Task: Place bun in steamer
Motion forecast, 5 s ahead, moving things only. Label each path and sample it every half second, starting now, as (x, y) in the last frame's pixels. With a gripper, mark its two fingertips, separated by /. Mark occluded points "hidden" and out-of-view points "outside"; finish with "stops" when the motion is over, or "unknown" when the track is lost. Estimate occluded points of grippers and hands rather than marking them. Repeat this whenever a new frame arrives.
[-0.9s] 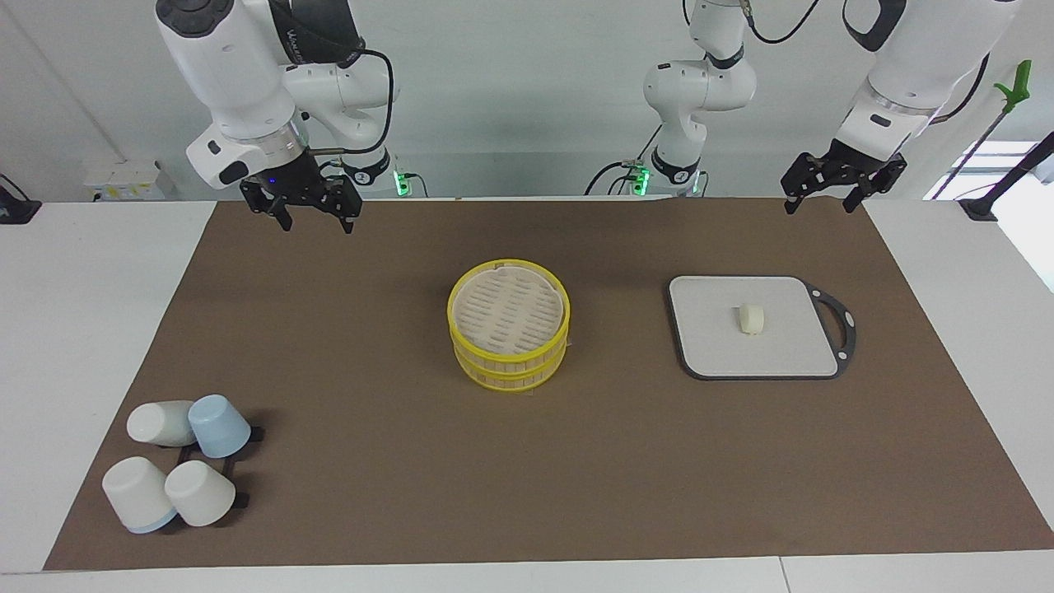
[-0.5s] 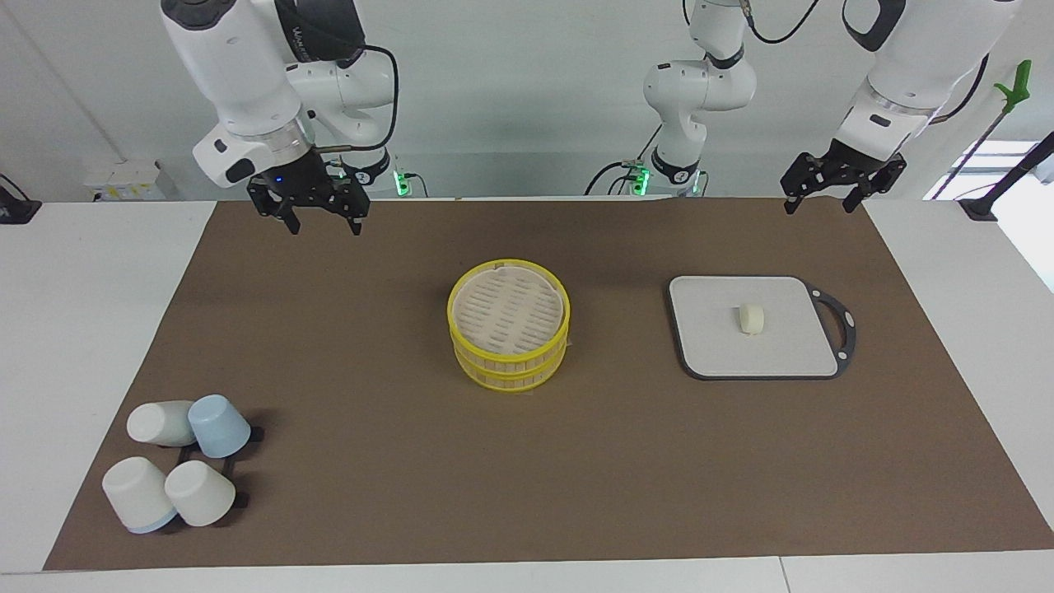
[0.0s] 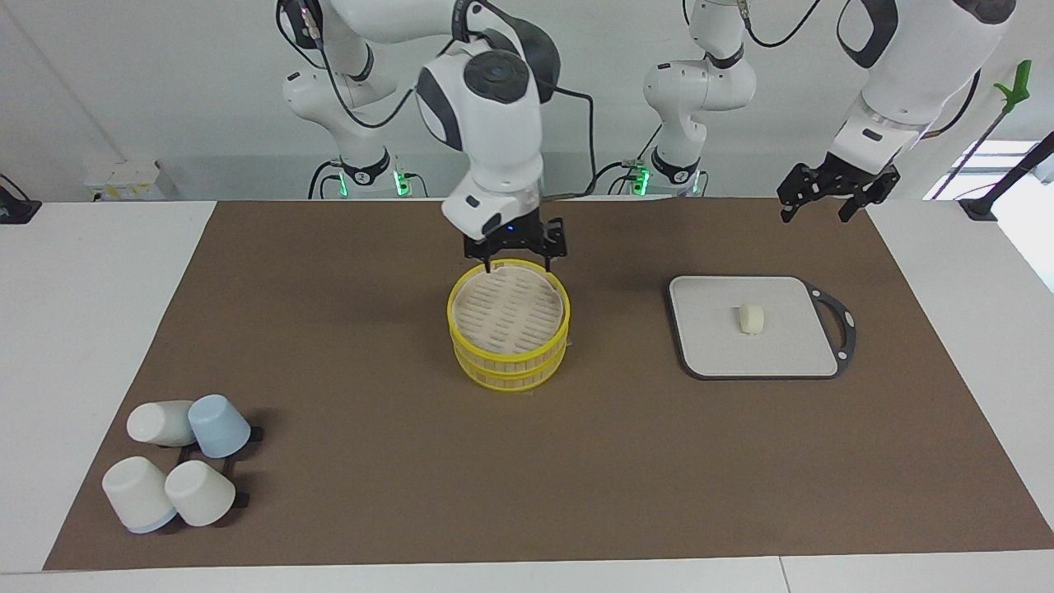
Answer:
yellow-rimmed woven steamer lid: (509, 311) (509, 311) (508, 311) (486, 312) (377, 314) (303, 324) (300, 326) (316, 330) (443, 315) (504, 326) (506, 319)
small white bun: (751, 318) (751, 318) (752, 320) (742, 320) (690, 312) (557, 313) (529, 329) (526, 331) hidden hidden hidden
robot's left gripper: (787, 222)/(841, 220) (736, 298)/(779, 302) (736, 312)/(765, 315) (747, 313)/(760, 315) (695, 307)/(709, 305) (538, 310)/(551, 307) (515, 330)/(530, 327) (519, 323)/(560, 313) (688, 269)/(734, 259) (774, 239)/(824, 236) (767, 223)/(819, 223)
robot's right gripper: (495, 272)/(549, 272) (543, 307)/(590, 306) (551, 308)/(577, 307) (553, 307)/(558, 306) (448, 304)/(453, 303) (371, 312)/(377, 311) (371, 312)/(376, 311) (377, 313)/(382, 312) (505, 308)/(509, 307) (560, 315)/(564, 314) (560, 308)/(564, 306)

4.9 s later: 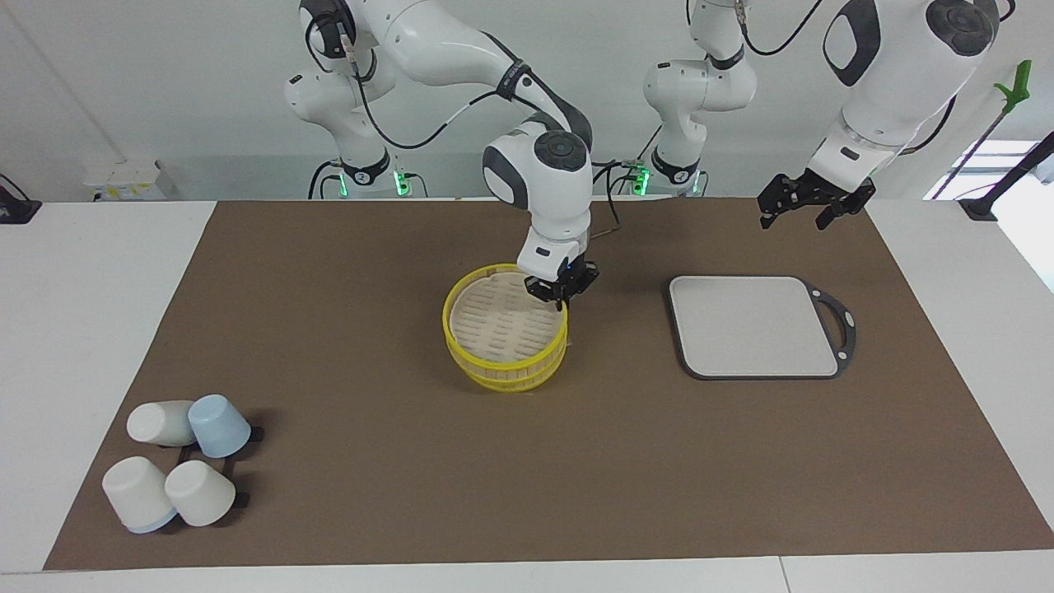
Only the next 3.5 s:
robot's right gripper: (560, 309)/(564, 308) (560, 309)/(564, 307) (563, 306)/(567, 305) (554, 306)/(572, 302) (495, 304)/(546, 299) (312, 231)/(371, 229) (271, 221)/(329, 220) (258, 239)/(315, 240)

